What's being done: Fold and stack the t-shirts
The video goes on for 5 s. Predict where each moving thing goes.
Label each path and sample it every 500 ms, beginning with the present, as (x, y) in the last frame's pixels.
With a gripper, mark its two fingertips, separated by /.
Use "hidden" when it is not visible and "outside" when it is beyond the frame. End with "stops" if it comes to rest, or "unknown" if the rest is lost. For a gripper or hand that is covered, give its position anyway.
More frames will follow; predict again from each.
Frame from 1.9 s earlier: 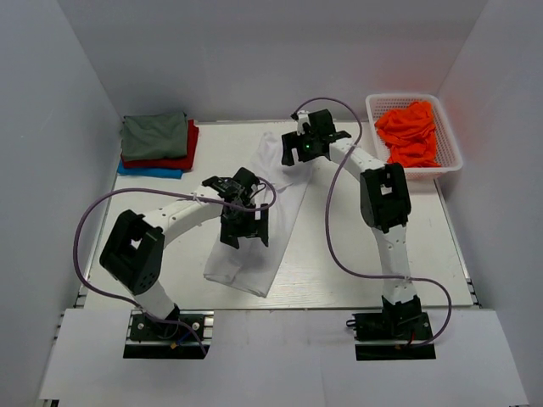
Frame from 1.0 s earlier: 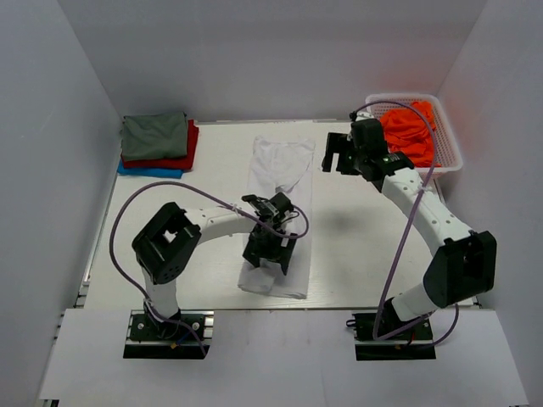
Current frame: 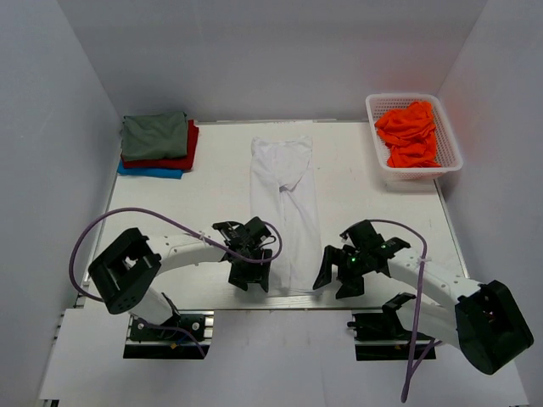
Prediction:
white t-shirt: (286, 217) (286, 217) (285, 211) (284, 197) (286, 191) (286, 189) (286, 188) (286, 188) (285, 191) (285, 202) (289, 209)
robot's left gripper: (248, 289)/(268, 290) (256, 293)/(261, 293) (271, 272)/(271, 272) (265, 230)/(265, 230) (261, 203)/(261, 203) (262, 196)/(264, 196) (238, 174)/(260, 163) (241, 240)/(263, 233) (259, 237)/(259, 237) (253, 253)/(253, 253) (257, 205)/(257, 205)
robot's right gripper: (314, 287)/(335, 295) (319, 291)/(319, 291) (312, 267)/(312, 267) (310, 218)/(310, 218) (309, 196)/(309, 196) (302, 185)/(309, 189) (304, 167)/(323, 177) (314, 226)/(334, 236) (319, 232)/(320, 232) (325, 242)/(325, 242) (325, 198)/(325, 198)

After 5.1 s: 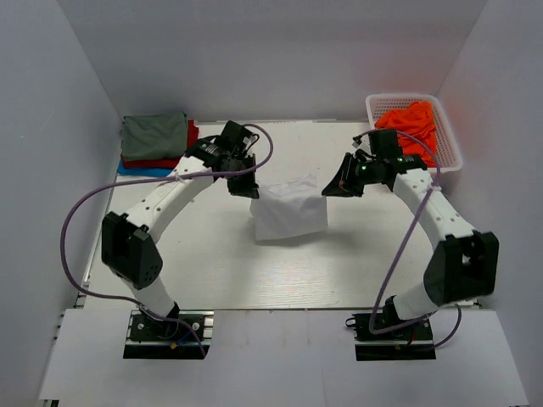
white t-shirt: (289, 210) (288, 198) (289, 187) (292, 183) (291, 182) (289, 181) (289, 181) (290, 181) (292, 183) stops
robot's left gripper: (258, 196)/(258, 196) (251, 180)/(251, 180) (250, 167)/(269, 159) (252, 152)/(273, 145) (269, 154)/(288, 148) (264, 158)/(283, 153) (247, 133)/(270, 127) (273, 197)/(290, 190) (264, 202)/(284, 196) (243, 181)/(267, 177) (247, 192)/(268, 187)
robot's right gripper: (323, 193)/(323, 193) (317, 167)/(317, 167) (320, 159)/(320, 159) (320, 144)/(338, 156) (300, 149)/(312, 160) (302, 152)/(312, 164) (304, 132)/(316, 139) (296, 182)/(305, 192) (301, 192)/(311, 202) (314, 175)/(329, 179) (319, 175)/(336, 179)

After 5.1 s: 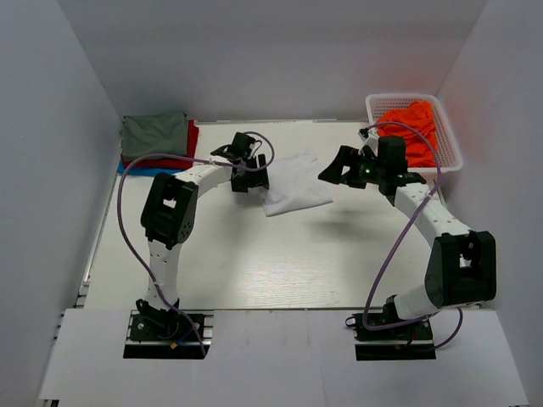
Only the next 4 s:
white t-shirt: (294, 184) (295, 181) (278, 183) (234, 159) (181, 129) (168, 129) (159, 130) stops
robot's left gripper: (249, 191)/(269, 187) (270, 181)/(270, 181) (255, 181)/(255, 181) (233, 134)/(233, 134) (176, 110)/(176, 110) (142, 111)/(142, 111) (110, 122)/(137, 119) (139, 138)/(165, 127) (198, 191)/(224, 185)
robot's right gripper: (320, 176)/(337, 179) (322, 176)/(340, 180) (326, 177)/(346, 180) (330, 177)/(350, 180) (330, 177)/(351, 180) (329, 169)/(349, 173) (327, 167)/(347, 171) (334, 180)/(354, 185) (345, 201)/(367, 206)

